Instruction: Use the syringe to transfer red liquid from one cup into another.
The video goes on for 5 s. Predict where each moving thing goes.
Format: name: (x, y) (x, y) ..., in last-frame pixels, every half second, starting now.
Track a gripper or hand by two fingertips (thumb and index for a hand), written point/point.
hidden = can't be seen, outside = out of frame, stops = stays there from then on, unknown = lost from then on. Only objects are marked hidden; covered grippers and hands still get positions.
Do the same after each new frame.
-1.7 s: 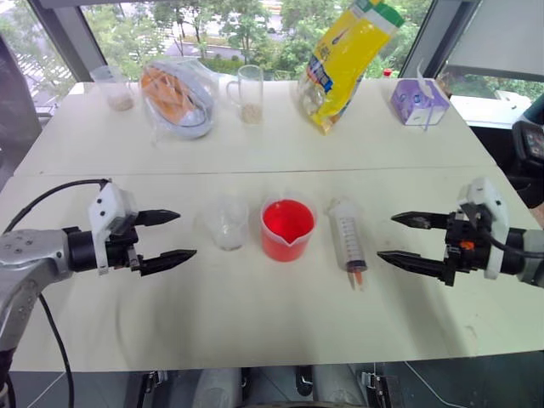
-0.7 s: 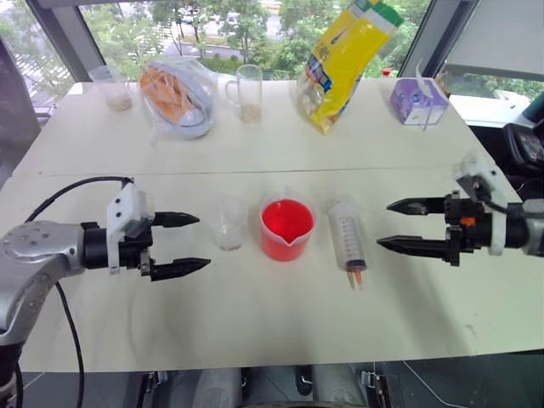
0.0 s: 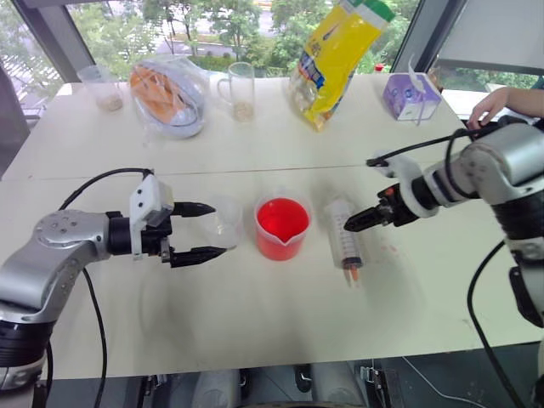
clear plastic syringe: (347, 239) (356, 238) (366, 238) (345, 177) (296, 132) (278, 167) (278, 177) (278, 179) (281, 176) (284, 172) (285, 171)
left gripper: (217, 209)/(227, 249) (214, 197)/(226, 237) (211, 184)/(225, 226) (213, 154)/(227, 195) (229, 116)/(240, 159) (258, 114)/(264, 159) (273, 128)/(276, 169) (279, 142)/(282, 163) (288, 139)/(288, 147) (292, 132)/(291, 139) (293, 128)/(292, 136)
right gripper: (348, 220)/(343, 228) (348, 222)/(343, 229) (348, 223)/(343, 229) (332, 161)/(320, 174) (297, 112)/(273, 132) (280, 153)/(258, 169) (279, 164)/(259, 180) (278, 166)/(259, 182) (282, 163)/(261, 179) (285, 162)/(264, 178) (286, 165)/(265, 180)
human hand on the left: (481, 124)/(470, 130) (478, 130)/(468, 134) (475, 137)/(466, 137) (472, 138)/(463, 136) outside (465, 135)/(456, 133) stops
human hand on the right: outside outside (515, 184)/(513, 196) outside outside (504, 178)/(501, 184) stops

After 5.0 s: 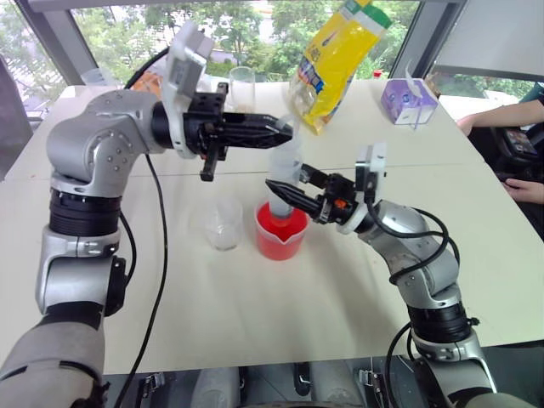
clear plastic syringe: (285, 171) (282, 153) (279, 135) (249, 129) (210, 165) (209, 165) (209, 167) (210, 170) (211, 173) (213, 163) (254, 156)
left gripper: (293, 128)/(292, 136) (262, 114)/(265, 137) (230, 100)/(238, 138) (200, 81)/(213, 125) (177, 67)/(193, 116) (203, 103)/(211, 132) (201, 117)/(204, 127) (201, 126)/(202, 133) (201, 133)/(203, 140) (197, 127)/(207, 156) (199, 130)/(214, 171)
right gripper: (286, 165)/(265, 180) (283, 148)/(261, 165) (279, 132)/(257, 150) (249, 125)/(227, 145) (210, 156)/(190, 174) (209, 158)/(190, 176) (208, 158)/(190, 177) (209, 158)/(192, 177) (208, 158)/(190, 177) (211, 146)/(192, 165) (250, 139)/(233, 154)

